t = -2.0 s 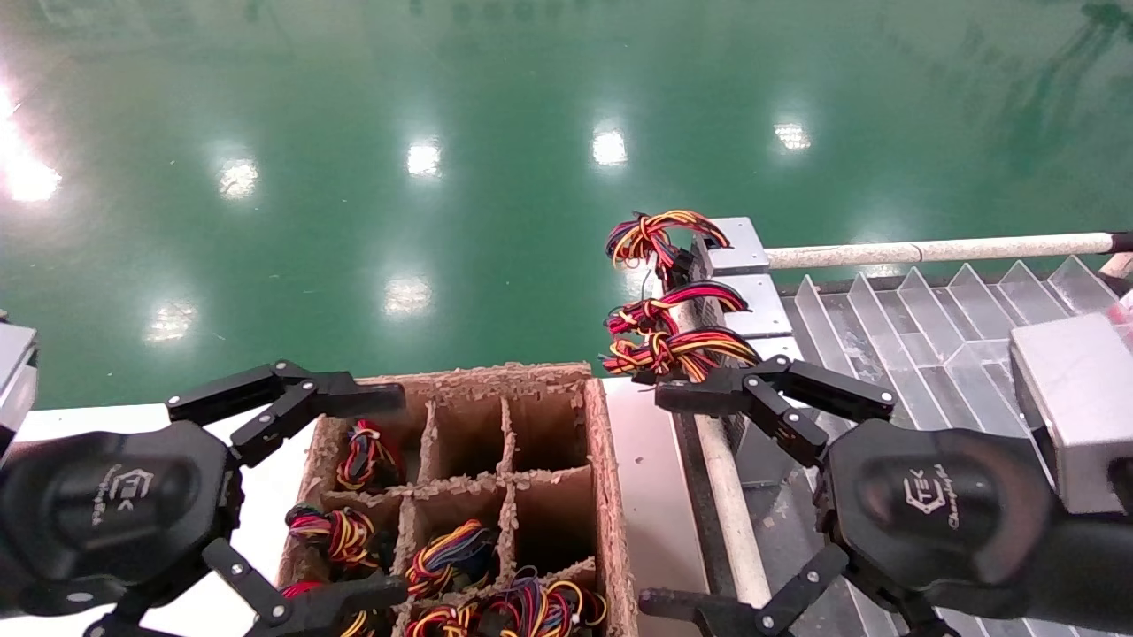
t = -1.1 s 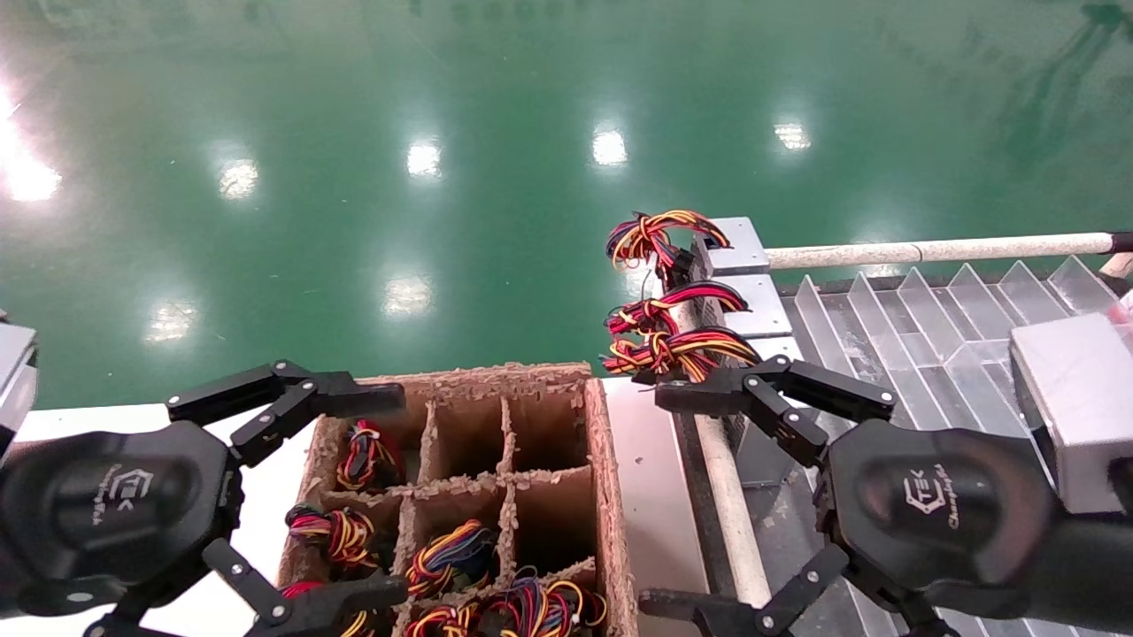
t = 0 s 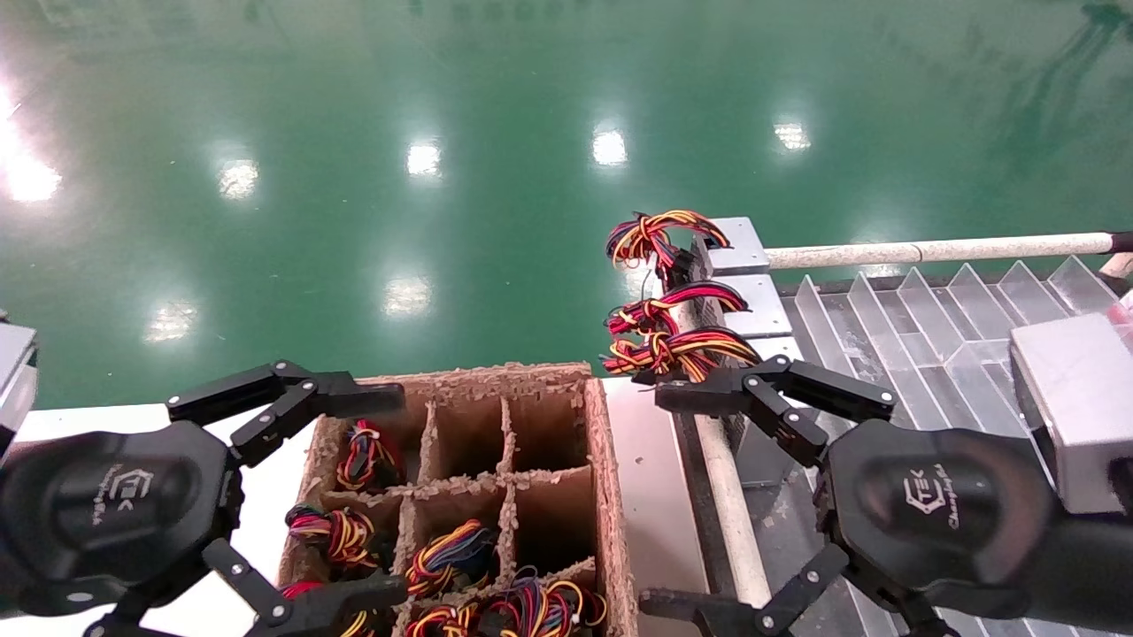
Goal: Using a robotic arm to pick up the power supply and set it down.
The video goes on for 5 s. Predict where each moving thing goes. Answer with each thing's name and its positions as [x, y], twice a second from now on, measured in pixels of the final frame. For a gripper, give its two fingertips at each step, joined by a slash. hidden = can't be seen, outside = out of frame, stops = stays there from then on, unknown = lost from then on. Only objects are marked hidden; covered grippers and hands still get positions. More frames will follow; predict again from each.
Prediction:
robot's left gripper: [374, 582]/[376, 416] [374, 582]/[376, 416] [374, 582]/[376, 416] [379, 575]/[380, 421] [396, 544]/[394, 439] [406, 507]/[405, 469] [407, 492]/[407, 483] stops
robot's right gripper: [689, 591]/[692, 430] [689, 591]/[692, 430] [690, 594]/[693, 434] outside/[639, 522] outside/[574, 546] outside/[558, 547] [554, 635]/[553, 574] [555, 619]/[555, 598] [545, 603]/[545, 597] [539, 601]/[539, 596] [530, 612]/[530, 593]

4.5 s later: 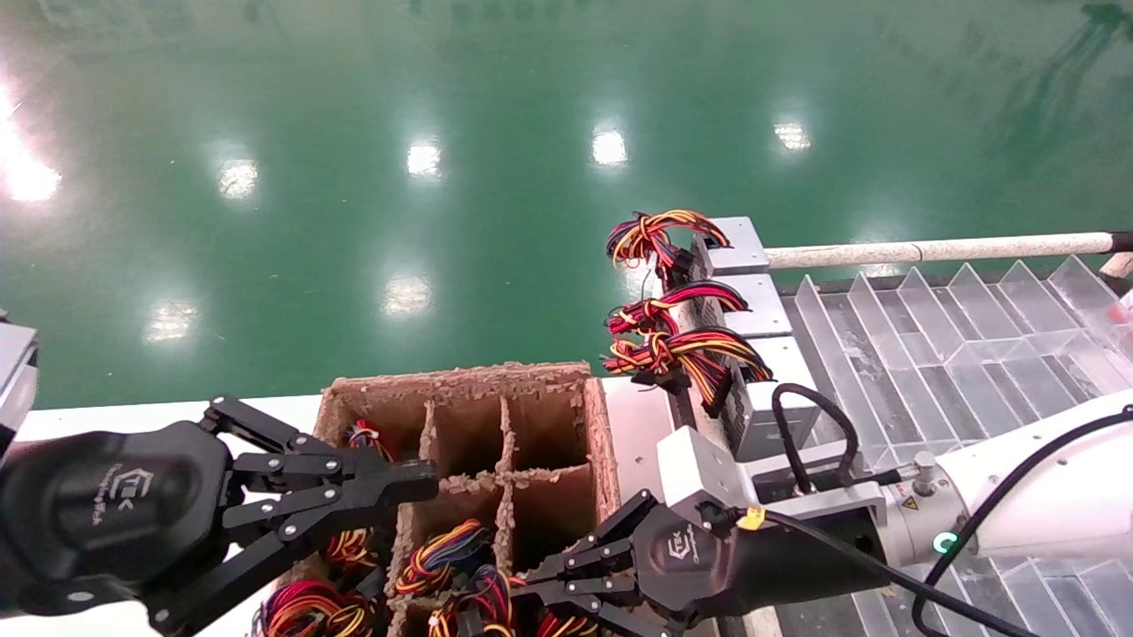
grey power supply with coloured cables: [453, 625] [453, 625] [453, 625] [453, 625] [453, 625] [453, 625] [468, 616] [477, 535] [564, 491] [705, 483] [846, 476]
robot's right gripper: [539, 601]/[539, 596] [530, 612]/[530, 593] outside/[529, 581] outside/[518, 575] outside/[511, 596] outside/[508, 628] [489, 581]/[490, 571] [493, 381]/[494, 373] [575, 191]/[576, 182] [801, 147]/[801, 137] [994, 242]/[995, 233]

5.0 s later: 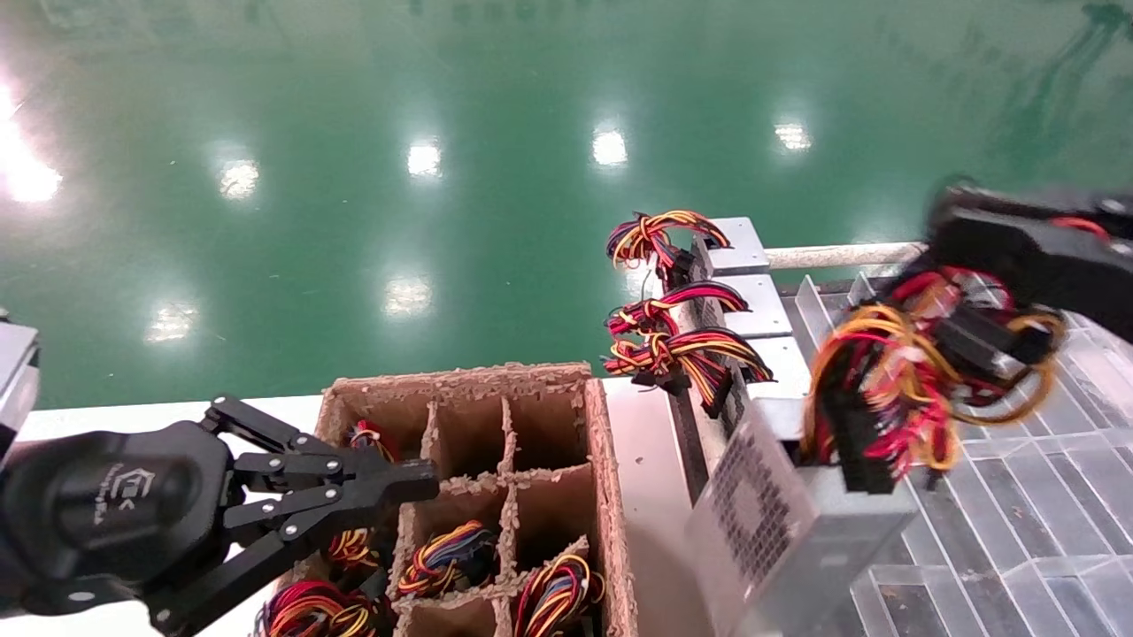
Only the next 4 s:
grey power supply with coloured cables: [846, 476] [852, 464] [857, 453] [828, 453] [817, 460] [805, 465] [837, 510] [844, 515] [844, 515]
robot's right gripper: [994, 242]/[995, 233] [1012, 297]/[1013, 290] [949, 315]/[951, 309] [889, 327]/[891, 322] [868, 347]/[870, 343] [860, 355]/[863, 346] [839, 342]/[849, 311] [790, 392]/[804, 310] [745, 474]/[752, 347]

